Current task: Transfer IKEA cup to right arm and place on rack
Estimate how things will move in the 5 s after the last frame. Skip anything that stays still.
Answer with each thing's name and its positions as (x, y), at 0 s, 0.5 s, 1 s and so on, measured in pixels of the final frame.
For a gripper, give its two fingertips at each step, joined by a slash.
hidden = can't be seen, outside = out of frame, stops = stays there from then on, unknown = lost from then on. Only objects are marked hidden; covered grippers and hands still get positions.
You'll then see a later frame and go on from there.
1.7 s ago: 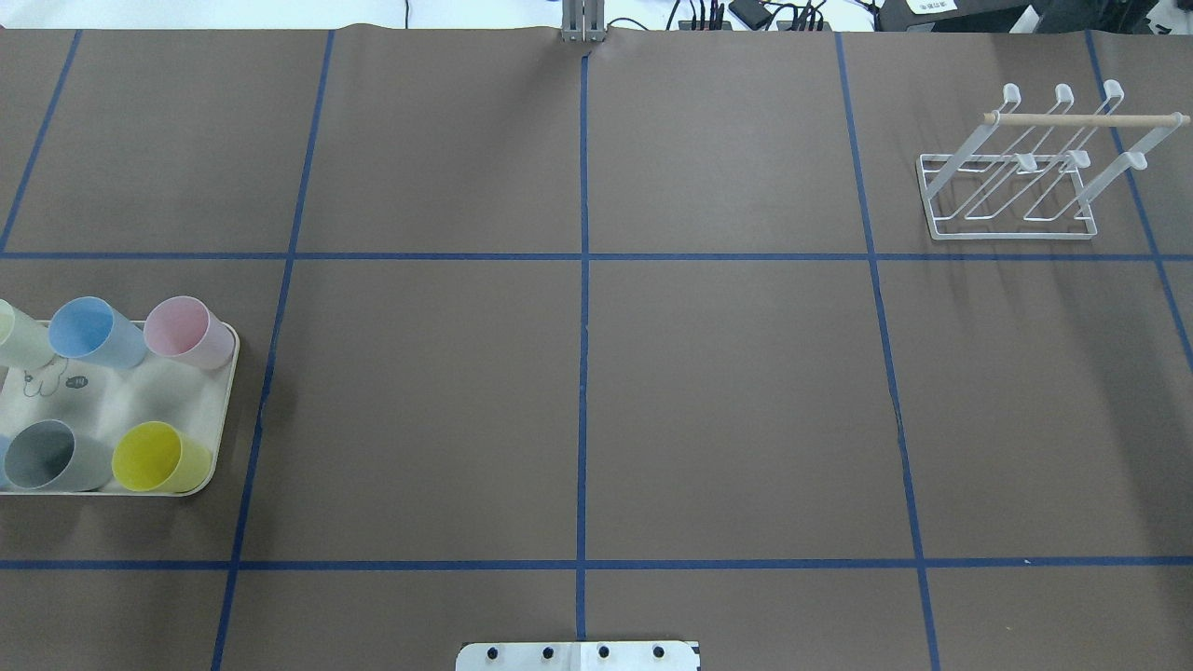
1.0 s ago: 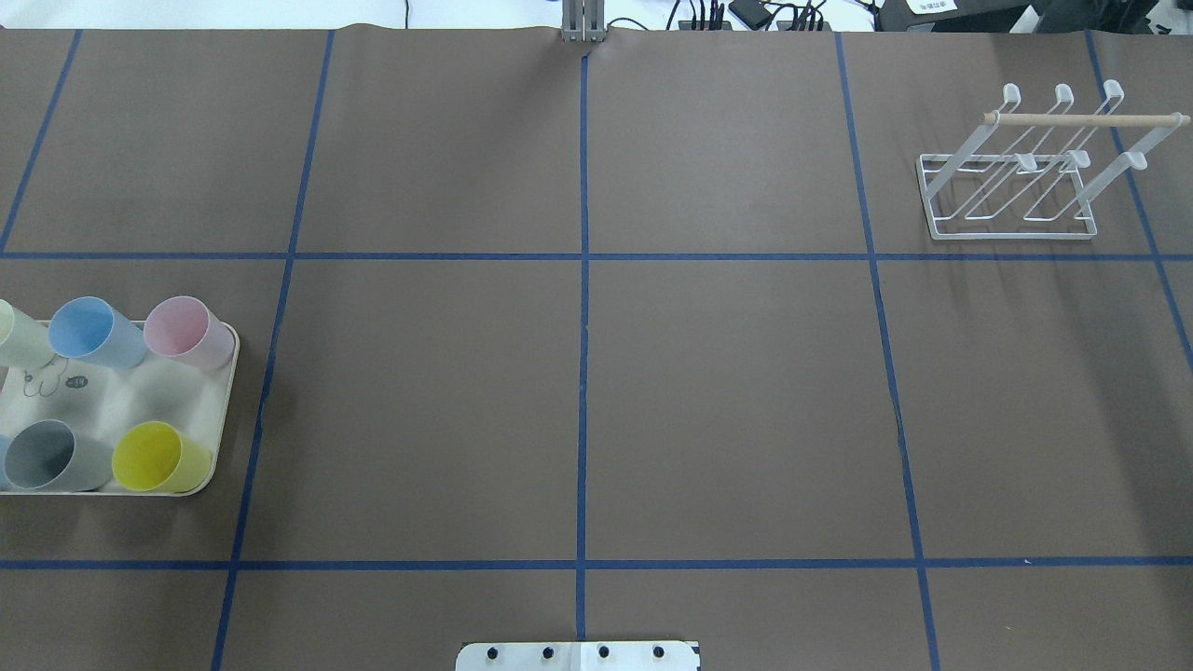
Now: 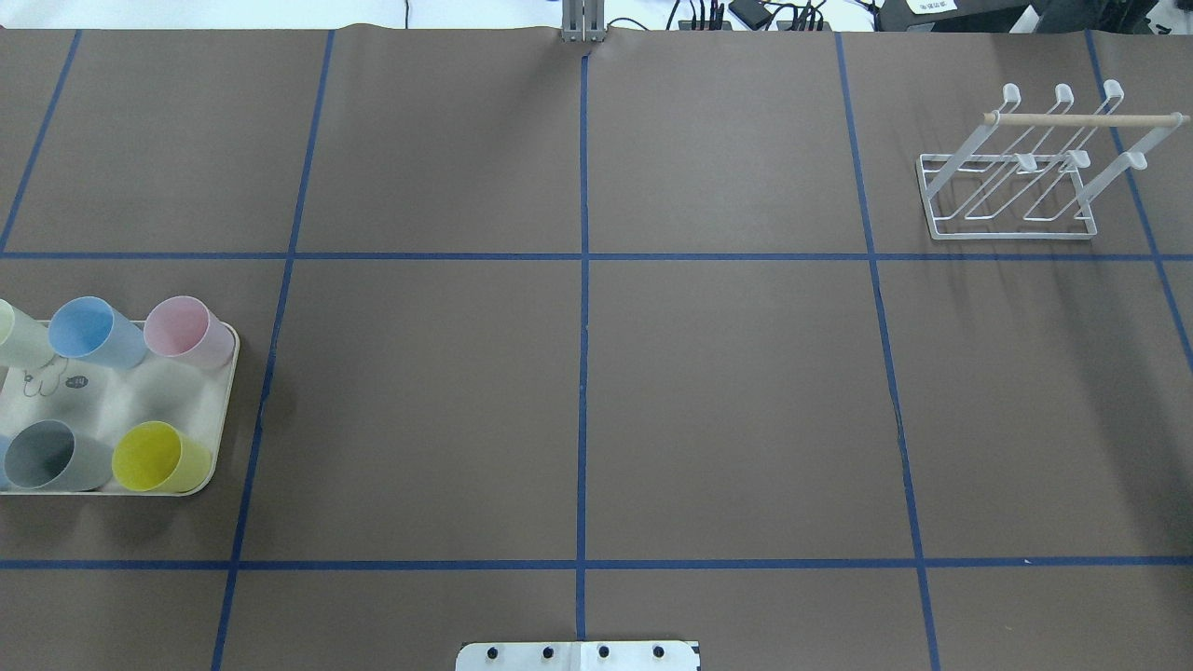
white cup: (17, 335) (17, 335) (17, 335) (17, 335) (17, 335) (17, 335) (17, 334) (17, 333) (14, 314) (17, 254) (93, 208)
robot's right gripper: outside outside outside (1108, 296)/(1172, 287) (1080, 301)/(1144, 292) (1079, 301)/(1143, 292) (1079, 302)/(1144, 293) (1080, 303)/(1144, 294) (1073, 298)/(1137, 287) (1041, 263)/(1098, 246) (1008, 227)/(1053, 199)

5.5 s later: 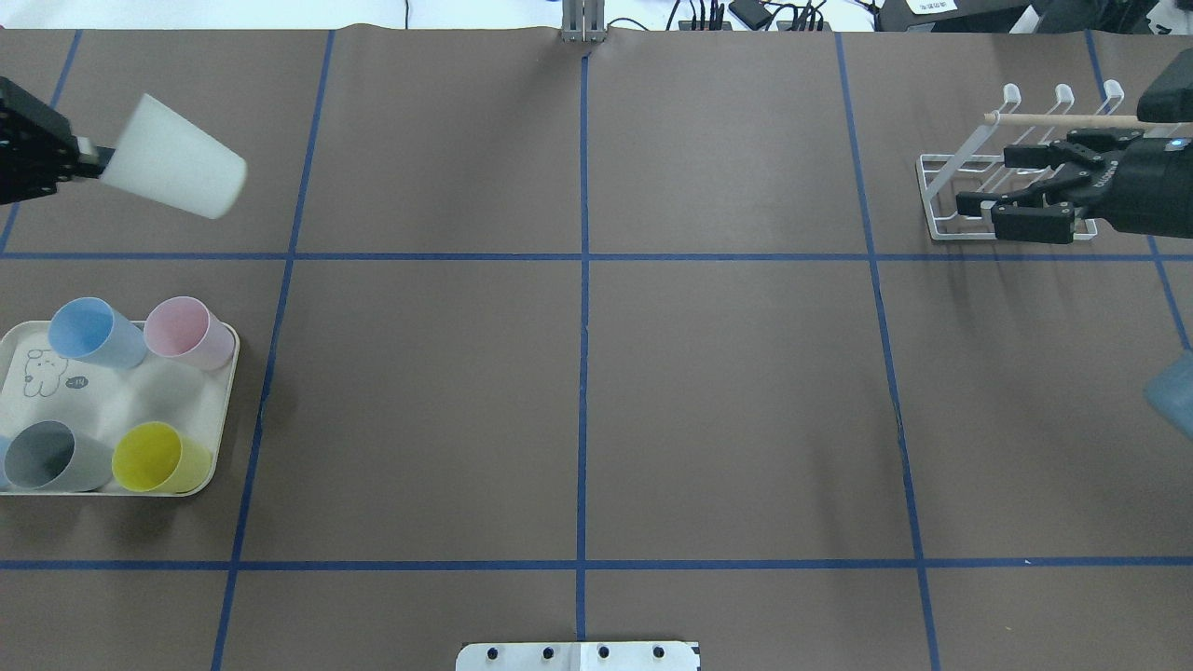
white cup: (175, 158) (321, 169) (479, 187) (527, 198) (534, 212) (546, 231) (558, 250) (569, 270) stops
robot's left gripper: (123, 167)/(125, 165) (334, 198)/(335, 195) (475, 216)/(476, 214) (482, 228)/(483, 225) (489, 241)/(490, 238) (506, 265)/(507, 263) (521, 291)/(522, 289) (527, 300)/(528, 298) stops
robot's right gripper: (959, 198)/(1002, 156) (881, 179)/(930, 121) (745, 204)/(795, 134) (663, 271)/(705, 193) (615, 305)/(654, 224) (579, 319)/(620, 236) (576, 322)/(618, 239) stops

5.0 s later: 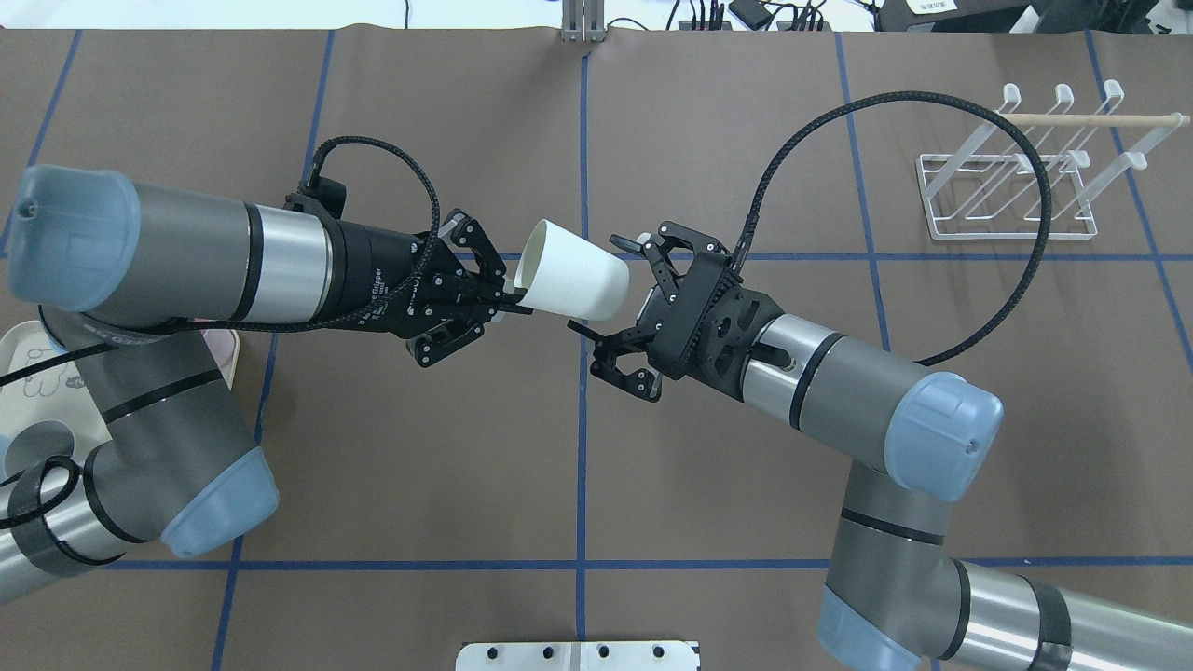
white cup: (570, 272) (569, 270) (568, 267) (568, 265) (574, 266) (576, 263) (577, 260) (589, 259) (620, 250) (693, 206) (808, 134)
robot's left gripper: (527, 300)/(528, 298) (527, 300)/(528, 298) (527, 300)/(527, 298) (531, 299)/(531, 297) (533, 298)/(533, 296) (533, 298)/(534, 296) (529, 310)/(537, 291) (503, 336)/(536, 258) (427, 330)/(468, 250) (369, 334)/(415, 271) (335, 336)/(384, 283)
robot's right gripper: (574, 320)/(611, 246) (572, 325)/(611, 245) (578, 308)/(612, 244) (582, 303)/(614, 244) (575, 309)/(613, 240) (580, 306)/(613, 245) (586, 301)/(619, 242) (593, 301)/(625, 243) (630, 304)/(663, 246) (681, 241)/(719, 187) (799, 174)/(842, 125)

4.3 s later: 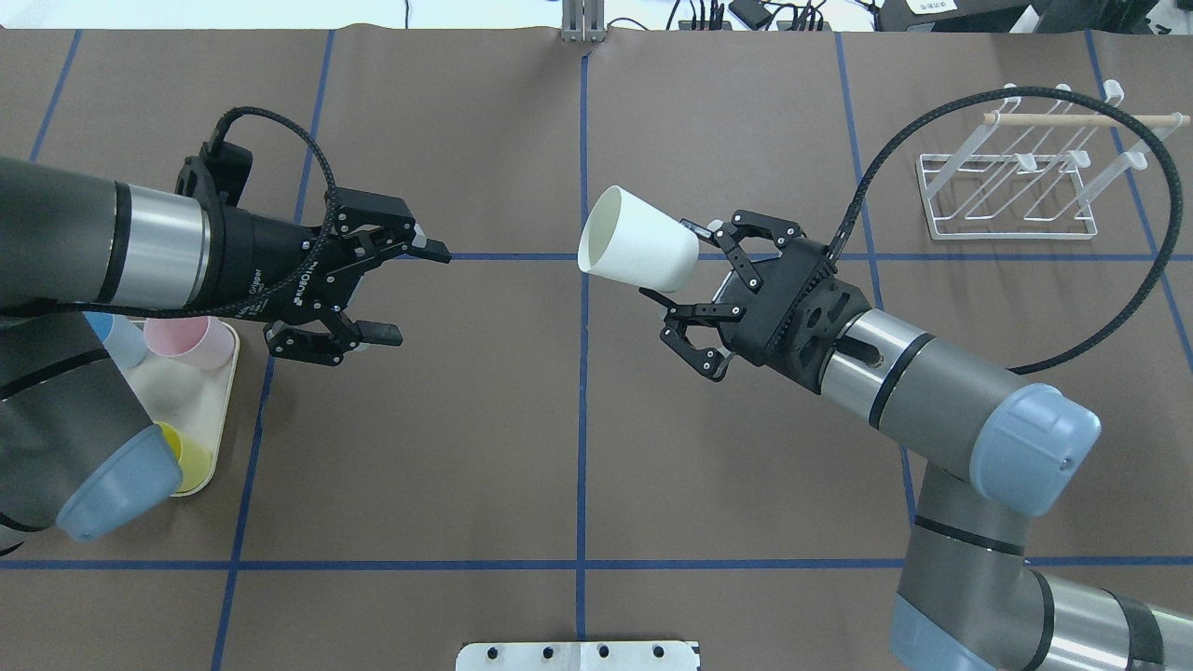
white cup: (638, 240) (752, 169) (867, 97) (983, 35) (1100, 19) (1117, 22) (1092, 49) (1080, 64) (1071, 73) (1064, 81) (1061, 84)
robot's left gripper: (397, 330)/(440, 258) (344, 335)/(392, 280) (333, 336)/(382, 284) (336, 341)/(385, 289) stops
robot's right gripper: (650, 282)/(684, 225) (735, 204)/(776, 154) (874, 129)/(916, 76) (1052, 56)/outside outside (1179, 21)/outside (1146, 43)/(1116, 0) (1144, 56)/(1114, 15) (1141, 61)/(1111, 20) (1128, 67)/(1097, 27) (1129, 68)/(1099, 29)

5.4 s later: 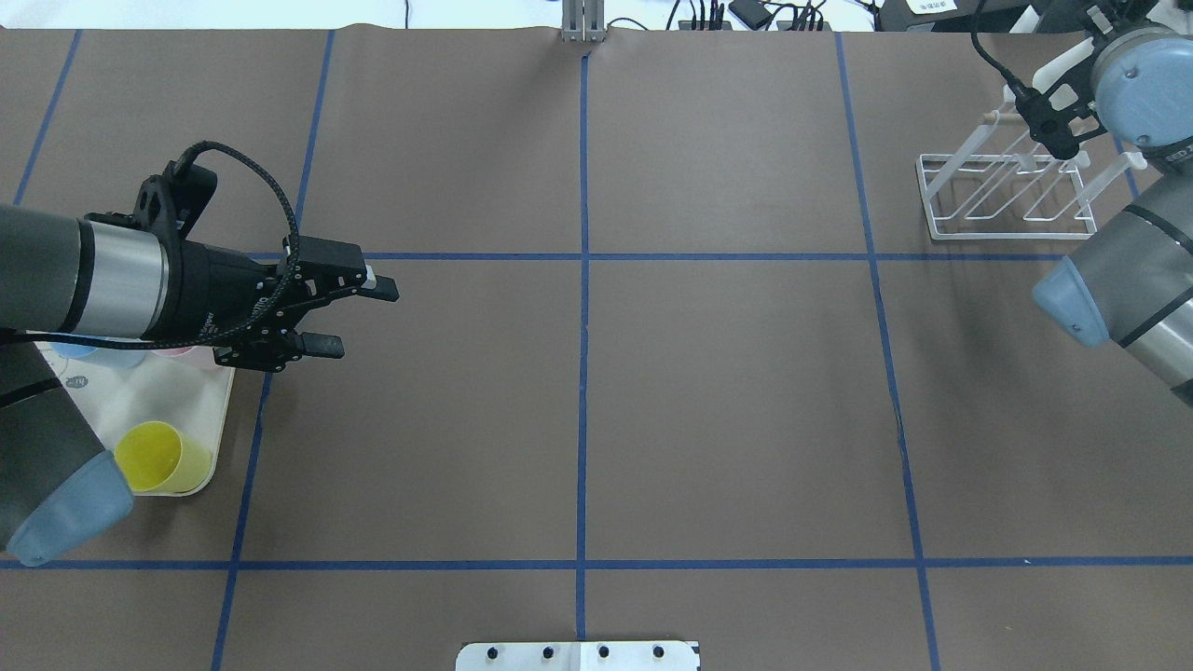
white cup: (1059, 86) (1039, 105) stops
robot's left gripper: (343, 343)/(392, 292) (344, 343)/(393, 292) (343, 341)/(393, 291) (307, 322)/(359, 283) (171, 286)/(234, 282) (92, 232)/(159, 249) (127, 195)/(190, 198) (149, 186)/(208, 192) (79, 237)/(141, 269) (28, 284)/(83, 317) (3, 289)/(61, 321)
robot's right gripper: (1134, 66)/(1103, 27) (1140, 73)/(1097, 16) (1131, 58)/outside (1100, 64)/outside (1059, 109)/(1099, 23) (1026, 130)/(1081, 52) (1023, 136)/(1078, 60) (1013, 150)/(1069, 79) (988, 161)/(1049, 102) (974, 170)/(1036, 116) (972, 172)/(1034, 118)

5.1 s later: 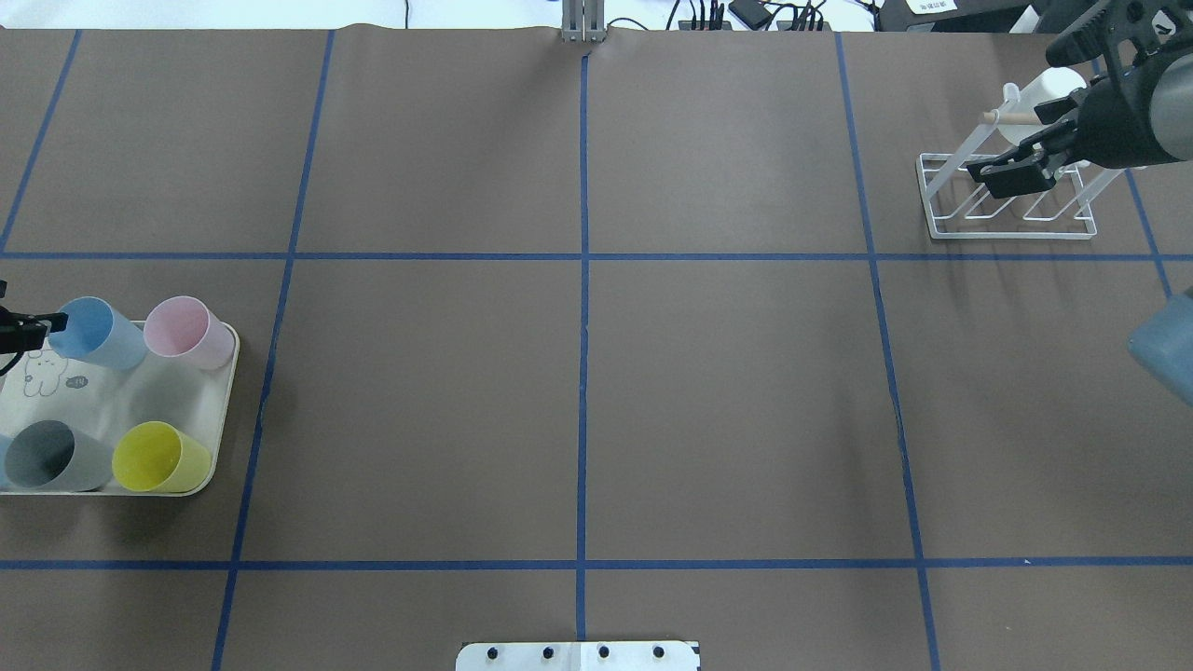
light blue cup: (97, 334) (95, 334) (95, 335) (95, 335) (97, 335) (97, 335) (94, 337) (75, 292) (117, 224) (267, 195) (412, 190)
robot's left gripper: (1, 287)/(59, 319) (29, 292)/(59, 308) (34, 291)/(64, 307) (38, 292)/(66, 308) (49, 298)/(75, 313) (63, 305)/(73, 312) (68, 316)/(69, 317) (16, 267)/(17, 268) (67, 208)/(67, 207) (215, 199)/(216, 198) (365, 211)/(366, 210)
robot's right gripper: (972, 172)/(1034, 118) (972, 174)/(1034, 120) (972, 175)/(1034, 121) (972, 176)/(1034, 122) (973, 177)/(1034, 124) (973, 177)/(1034, 123) (969, 177)/(1029, 123) (938, 172)/(997, 116) (849, 170)/(904, 111) (703, 179)/(760, 113) (594, 261)/(641, 181)

